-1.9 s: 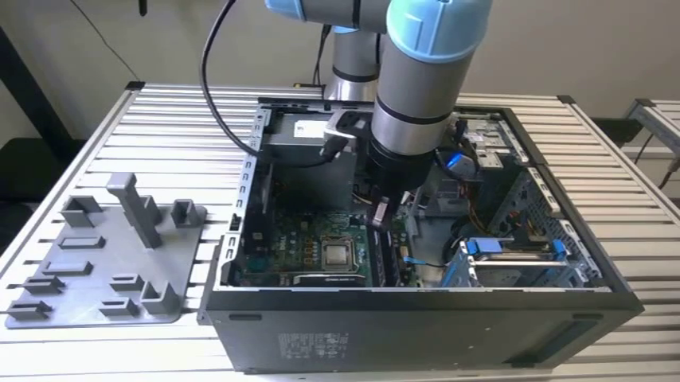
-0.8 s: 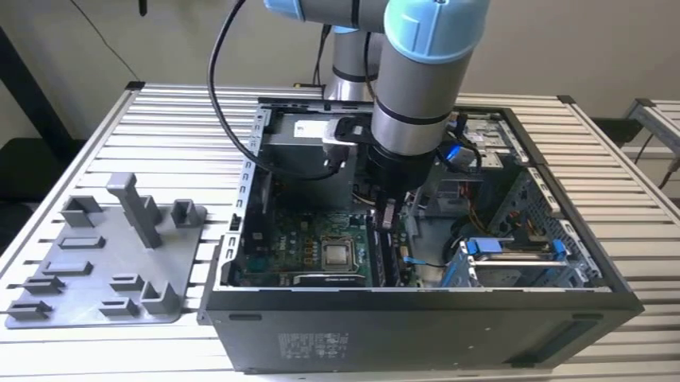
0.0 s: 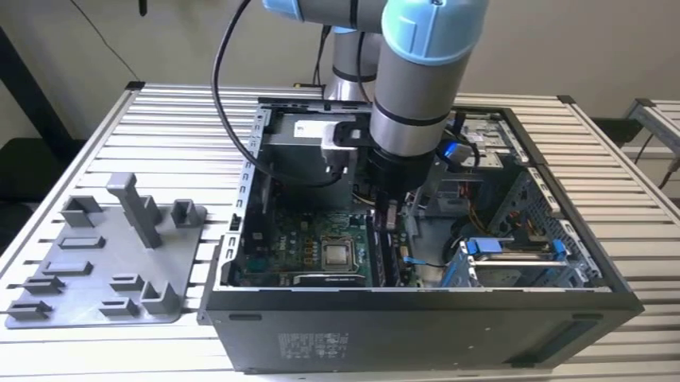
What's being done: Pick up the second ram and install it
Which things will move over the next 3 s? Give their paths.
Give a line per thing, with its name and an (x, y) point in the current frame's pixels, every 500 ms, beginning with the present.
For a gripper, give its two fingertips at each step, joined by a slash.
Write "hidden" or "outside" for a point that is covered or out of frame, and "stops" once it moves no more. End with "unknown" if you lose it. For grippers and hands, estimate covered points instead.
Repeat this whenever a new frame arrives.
gripper: (383, 227)/(383, 227) (382, 227)/(382, 228) (382, 228)/(382, 228) (382, 233)/(382, 233) (382, 239)/(382, 239) stops

